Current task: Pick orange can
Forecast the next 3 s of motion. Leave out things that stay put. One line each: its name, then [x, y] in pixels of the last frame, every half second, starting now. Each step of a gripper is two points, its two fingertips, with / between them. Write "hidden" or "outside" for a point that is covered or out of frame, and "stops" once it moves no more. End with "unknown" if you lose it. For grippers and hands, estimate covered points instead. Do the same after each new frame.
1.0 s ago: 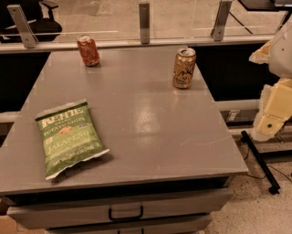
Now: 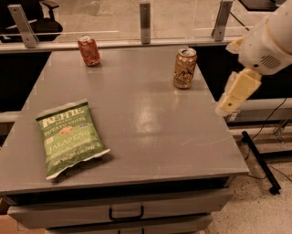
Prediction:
orange can: [184, 69] [184, 69] [184, 69] [184, 69] [183, 68] [176, 66] [167, 54]
robot gripper: [220, 112]/[228, 48] [198, 96]/[213, 44] [187, 88]/[209, 45] [179, 82]/[195, 50] [172, 74]/[180, 58] [166, 68]/[170, 58] [157, 57]/[162, 47]

